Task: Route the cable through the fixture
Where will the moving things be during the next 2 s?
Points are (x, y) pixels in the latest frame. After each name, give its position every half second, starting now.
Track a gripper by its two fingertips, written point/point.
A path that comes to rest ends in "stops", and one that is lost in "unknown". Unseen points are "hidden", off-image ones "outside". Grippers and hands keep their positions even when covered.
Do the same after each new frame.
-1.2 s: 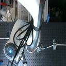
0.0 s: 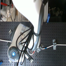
white cable with red and blue marks: (32, 54) (32, 52) stops
robot gripper: (25, 43)/(24, 45) (20, 44)/(19, 46) (18, 47)/(17, 49) (19, 47)/(18, 48) (19, 46)/(18, 48)

